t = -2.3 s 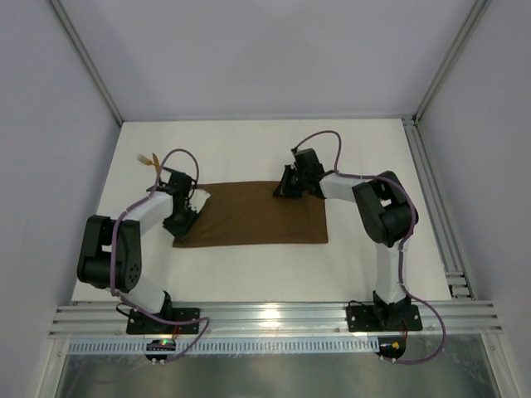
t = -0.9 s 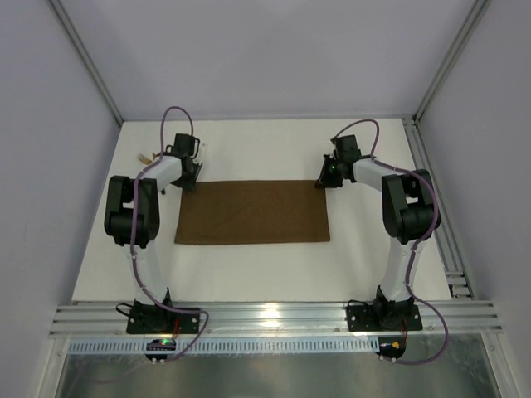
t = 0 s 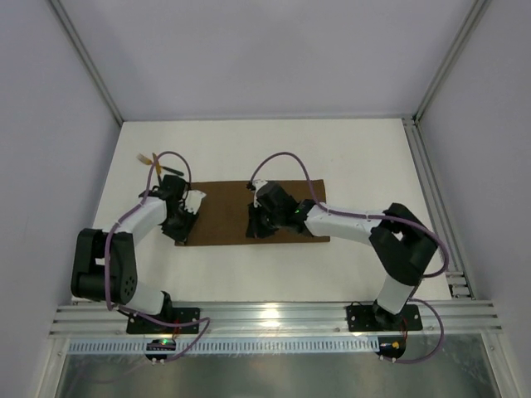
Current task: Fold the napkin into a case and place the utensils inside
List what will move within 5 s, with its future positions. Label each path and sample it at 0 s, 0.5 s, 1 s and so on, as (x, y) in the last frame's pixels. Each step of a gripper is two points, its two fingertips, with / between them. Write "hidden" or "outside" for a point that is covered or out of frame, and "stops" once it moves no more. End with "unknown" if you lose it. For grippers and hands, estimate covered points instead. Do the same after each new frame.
brown cloth napkin: (253, 212) (253, 212) (253, 212) (253, 212) (253, 212) (253, 212) (253, 212) (253, 212) (259, 213) (259, 215) (242, 214)
robot's left gripper: (179, 240)/(184, 243) (177, 239)/(183, 242) (177, 239)/(183, 242) (177, 239)/(183, 241) (177, 238)/(183, 241) (175, 233)/(183, 237) (174, 235)/(181, 239) (173, 235)/(181, 239) (178, 219)/(185, 222) (190, 221)/(195, 223) (192, 222)/(196, 224)
robot's right gripper: (248, 235)/(248, 235) (234, 241)/(234, 241) (268, 241)/(268, 241) (313, 240)/(313, 240) (331, 236)/(336, 237) (325, 242)/(331, 244) (319, 240)/(323, 242) (321, 239)/(322, 240) (332, 241)/(332, 241) (333, 224)/(333, 224) (243, 212)/(243, 212)

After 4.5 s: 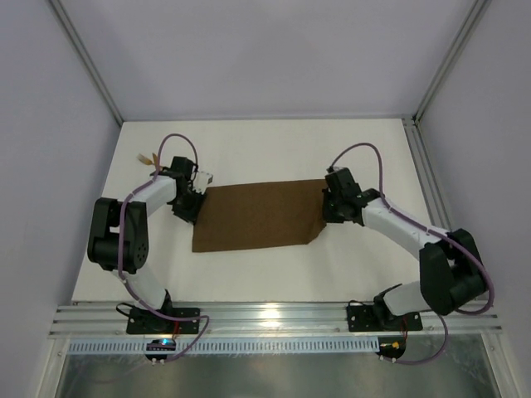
brown cloth napkin: (259, 215) (240, 214) (231, 215) (230, 215) (230, 216) (229, 217) (227, 218) (227, 218) (236, 223) (259, 237) (257, 239)
robot's left gripper: (190, 221)/(195, 223) (193, 222)/(196, 224) (194, 222)/(195, 223) (192, 222)/(195, 223) (183, 221)/(187, 222) (184, 224)/(188, 225) (177, 223)/(188, 226) (179, 239)/(192, 244) (183, 229)/(194, 234) (207, 227)/(217, 233) (209, 230)/(216, 235)
robot's right gripper: (324, 219)/(324, 219) (231, 214)/(231, 214) (206, 234)/(206, 234) (206, 238)/(206, 238) (204, 239)/(204, 239) (196, 244)/(204, 238) (235, 200)/(248, 196) (256, 194)/(268, 196) (269, 203)/(269, 203) (292, 237)/(300, 240) (293, 204)/(308, 203)

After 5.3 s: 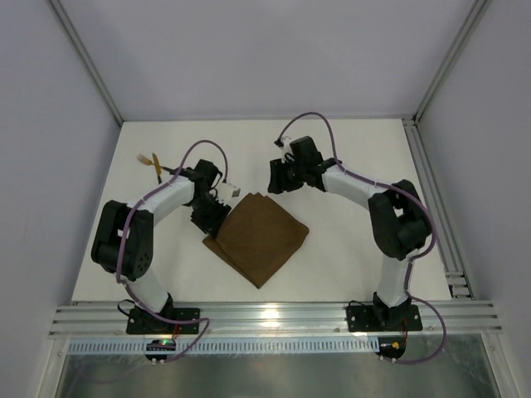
brown cloth napkin: (257, 239) (257, 239) (256, 239) (254, 239) (250, 240) (242, 241) (238, 232) (234, 234) (231, 232) (227, 230) (227, 230)
robot's left gripper: (209, 233)/(215, 238) (211, 232)/(217, 236) (215, 235)/(217, 236) (215, 233)/(215, 233) (202, 243)/(202, 243) (195, 247)/(195, 247) (191, 238)/(191, 238) (187, 237)/(187, 237) (184, 233)/(184, 233) stops
robot's right gripper: (269, 191)/(280, 188) (265, 204)/(273, 202) (269, 201)/(269, 201) (268, 200)/(268, 200) (253, 196)/(253, 196) (246, 198)/(246, 198) (239, 189)/(239, 189) (245, 191)/(254, 188) (267, 228)/(267, 228) (268, 226)/(268, 226) (220, 259)/(220, 259)

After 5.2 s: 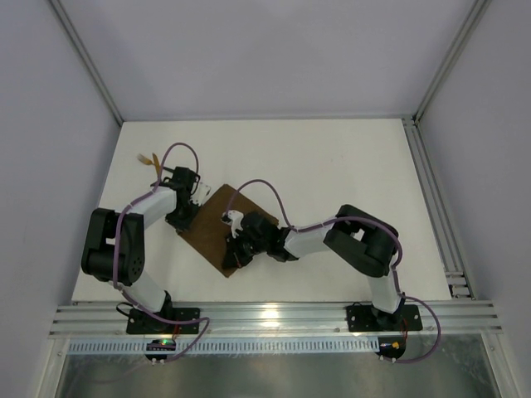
robot's left gripper: (181, 230)/(181, 230) (181, 230)/(181, 230) (181, 230)/(181, 230) (181, 230)/(181, 230) (181, 230)/(181, 230) (180, 229)/(180, 229) (180, 220)/(185, 223) (190, 234)/(194, 237) (190, 237)/(194, 241) (174, 227)/(180, 230) (176, 225)/(183, 229)
robot's right gripper: (223, 266)/(223, 266) (233, 272)/(233, 272) (221, 264)/(221, 264) (225, 275)/(225, 275) (244, 255)/(244, 255) (254, 251)/(254, 251) (265, 236)/(265, 236) (270, 226)/(270, 226) (279, 222)/(280, 222) (279, 223)/(287, 224) (283, 228)/(283, 228)

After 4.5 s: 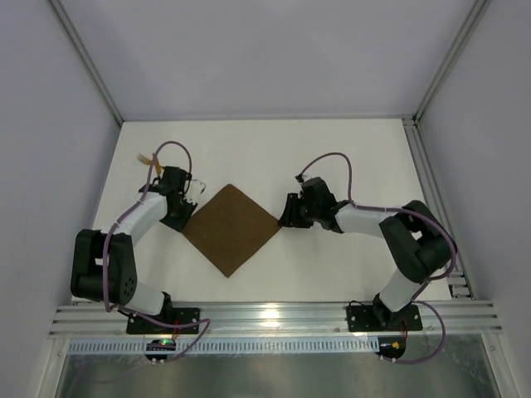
brown cloth napkin: (230, 230) (231, 231) (251, 231) (262, 231) stops
robot's left gripper: (174, 227)/(180, 230) (176, 225)/(183, 229) (197, 224)/(206, 230) (206, 216)/(216, 222) (208, 225)/(209, 226) stops
robot's right gripper: (279, 223)/(287, 224) (283, 228)/(283, 228) (310, 234)/(317, 235) (290, 183)/(299, 183) (270, 195)/(276, 195) (271, 194)/(271, 194) (268, 193)/(270, 193) (266, 192)/(268, 191) (263, 190)/(265, 189) stops

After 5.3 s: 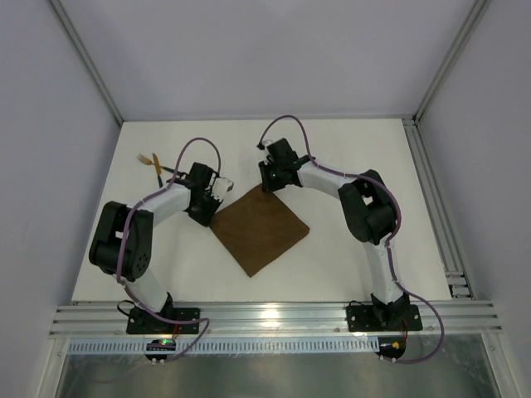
robot's left gripper: (207, 225)/(208, 225) (207, 225)/(208, 225) (202, 221)/(210, 226) (214, 202)/(225, 211) (221, 205)/(232, 214) (210, 212)/(221, 220) (201, 215)/(212, 223) (202, 216)/(213, 223) (201, 214)/(211, 221) (202, 214)/(212, 221) (203, 219)/(213, 228)
robot's right gripper: (263, 191)/(266, 190) (264, 193)/(264, 193) (262, 195)/(262, 195) (262, 201)/(262, 201) (254, 227)/(254, 227) (250, 250)/(250, 250) (252, 263)/(252, 263) (254, 265)/(254, 265) (251, 267)/(253, 265) (250, 248)/(259, 239) (306, 240)/(319, 239)

